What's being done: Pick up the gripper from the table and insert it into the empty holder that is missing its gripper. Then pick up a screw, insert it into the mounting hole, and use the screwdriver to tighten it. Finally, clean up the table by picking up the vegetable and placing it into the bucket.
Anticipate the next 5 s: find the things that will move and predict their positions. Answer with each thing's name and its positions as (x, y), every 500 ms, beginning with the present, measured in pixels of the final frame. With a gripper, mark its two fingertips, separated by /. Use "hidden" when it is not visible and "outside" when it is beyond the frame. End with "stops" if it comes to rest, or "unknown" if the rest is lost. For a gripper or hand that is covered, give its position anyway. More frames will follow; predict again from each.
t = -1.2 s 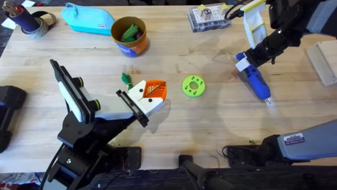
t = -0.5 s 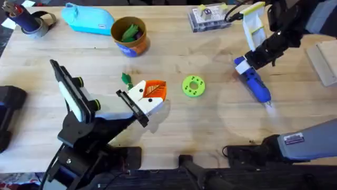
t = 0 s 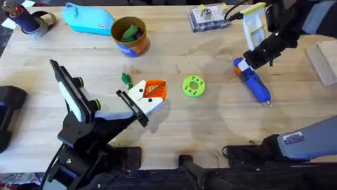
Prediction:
blue electric screwdriver: (252, 81) (269, 50) (255, 36) (220, 33) (174, 31) (145, 38) (141, 41) (140, 40) (140, 40) (138, 37) (144, 27)
robot's left gripper: (166, 84)/(166, 84) (166, 84)/(166, 84) (166, 84)/(166, 84) (170, 88)/(170, 88) (172, 90)/(172, 90) stops
robot's right gripper: (243, 69)/(243, 69) (265, 32)/(265, 32) (295, 7)/(295, 7) (224, 11)/(224, 11) outside (137, 21)/(137, 21) (133, 28)/(133, 28) (132, 26)/(132, 26) (131, 28)/(131, 28) (130, 28)/(130, 28) outside

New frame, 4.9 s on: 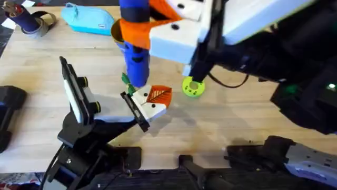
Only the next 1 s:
blue electric screwdriver: (136, 29) (178, 20) (226, 59)
robot's right gripper: (127, 13)/(127, 13) (173, 5)/(173, 5) (208, 47)/(208, 47)

